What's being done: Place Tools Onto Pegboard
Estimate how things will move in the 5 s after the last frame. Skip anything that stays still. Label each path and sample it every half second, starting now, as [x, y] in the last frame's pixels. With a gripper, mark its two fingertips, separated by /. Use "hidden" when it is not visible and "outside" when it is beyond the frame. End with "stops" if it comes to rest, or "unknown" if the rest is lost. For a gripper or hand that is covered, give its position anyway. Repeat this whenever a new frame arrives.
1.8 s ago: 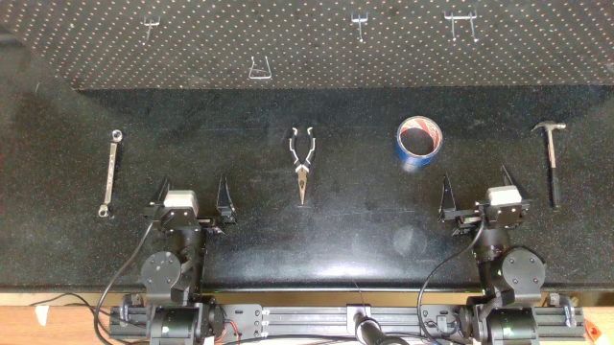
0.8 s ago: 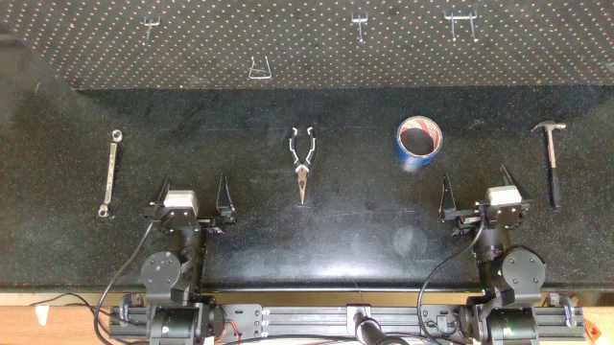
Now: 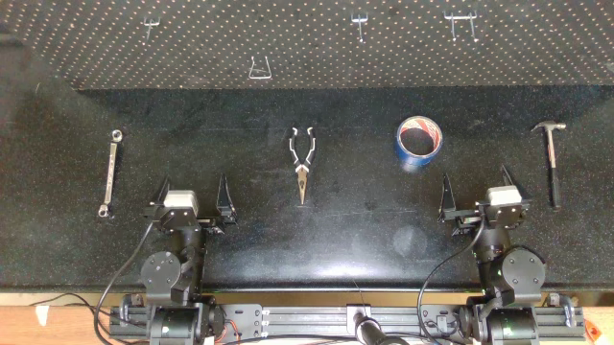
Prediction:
robot's left gripper: [172, 176]/[223, 175] [173, 176]/[224, 176] [169, 180]/[219, 182] [112, 196]/[164, 196] [82, 185]/[132, 185] [83, 172]/[127, 170] [83, 164]/[126, 161] [95, 161]/[136, 159] [96, 162]/[137, 160] [105, 163]/[129, 161] [115, 162]/[119, 162]

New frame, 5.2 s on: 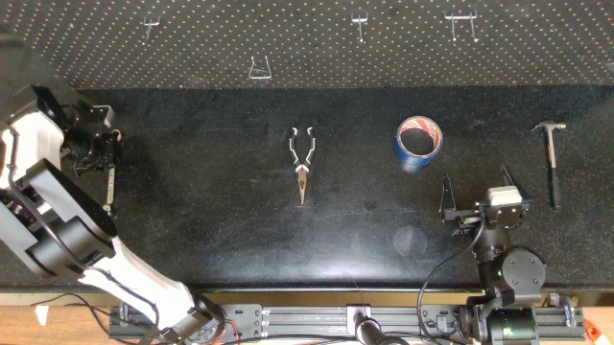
silver ring wrench: [112, 173] [98, 161] hidden [166, 105] [167, 100] [160, 94] [160, 92] [153, 87] [156, 88] [159, 82] [166, 64]
robot's left gripper: [116, 162]/[118, 162] [98, 148]/[100, 147] [135, 128]/[137, 128] [170, 89]/[172, 89] [174, 94]/[177, 94] [159, 82]/[161, 82] [159, 81]/[161, 80] [151, 76]/[153, 75] [155, 77]/[157, 77] [158, 71]/[160, 71] [151, 50]/[169, 48]

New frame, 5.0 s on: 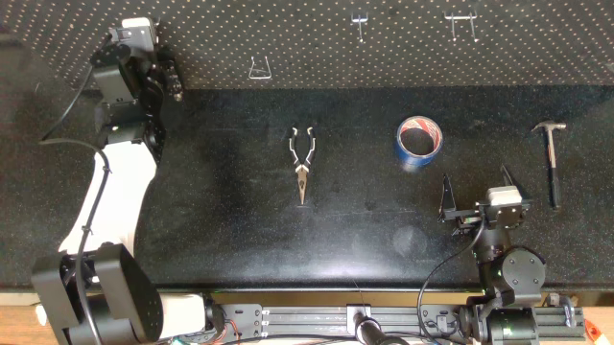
robot's left gripper: [151, 50]/[169, 48] [124, 80]/[177, 73] [101, 136]/[162, 126] [170, 163]/[219, 150] [256, 145]/[302, 143] [277, 133]/[323, 130] [279, 141]/[324, 140] [280, 142]/[324, 142] stops

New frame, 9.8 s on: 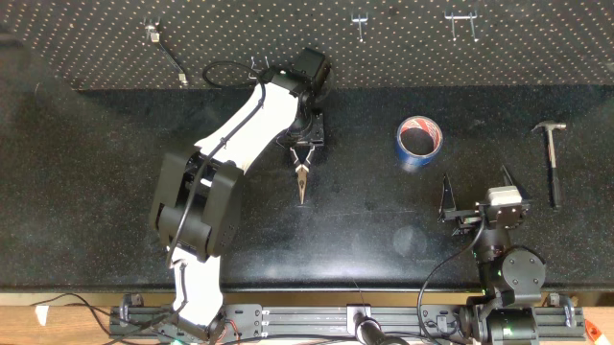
needle-nose pliers: [302, 163] [299, 154] [271, 116] [242, 77] [244, 61] [242, 49] [249, 53] hidden hidden hidden hidden
robot's left gripper: [292, 143]/[315, 142] [288, 134]/[312, 133] [238, 107]/[269, 107] [219, 68]/[249, 63] [231, 48]/[260, 45] [222, 31]/[251, 26] [233, 38]/[261, 34] [239, 50]/[266, 47] [240, 49]/[266, 46] [230, 52]/[279, 46] [231, 44]/[281, 39]

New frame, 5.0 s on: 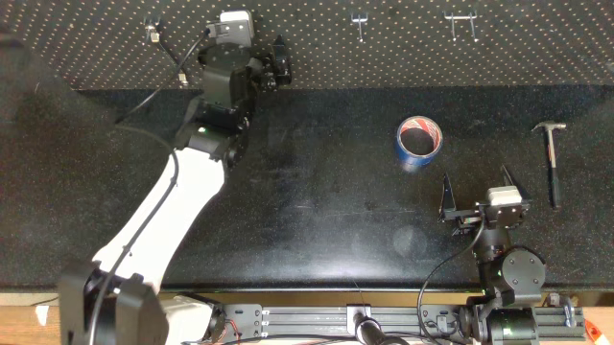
robot's left gripper: [231, 44]/[281, 39] [197, 63]/[254, 58] [163, 142]/[216, 137] [159, 160]/[208, 154] [168, 178]/[214, 171] [175, 177]/[224, 175] stops
robot's right gripper: [446, 170]/[499, 164] [446, 170]/[499, 164] [446, 170]/[499, 164] [447, 170]/[499, 164] [447, 170]/[499, 164] [447, 170]/[499, 164] [447, 170]/[499, 164] [447, 170]/[499, 164] [452, 164]/[502, 164] [423, 120]/[473, 119] [396, 115]/[441, 120]

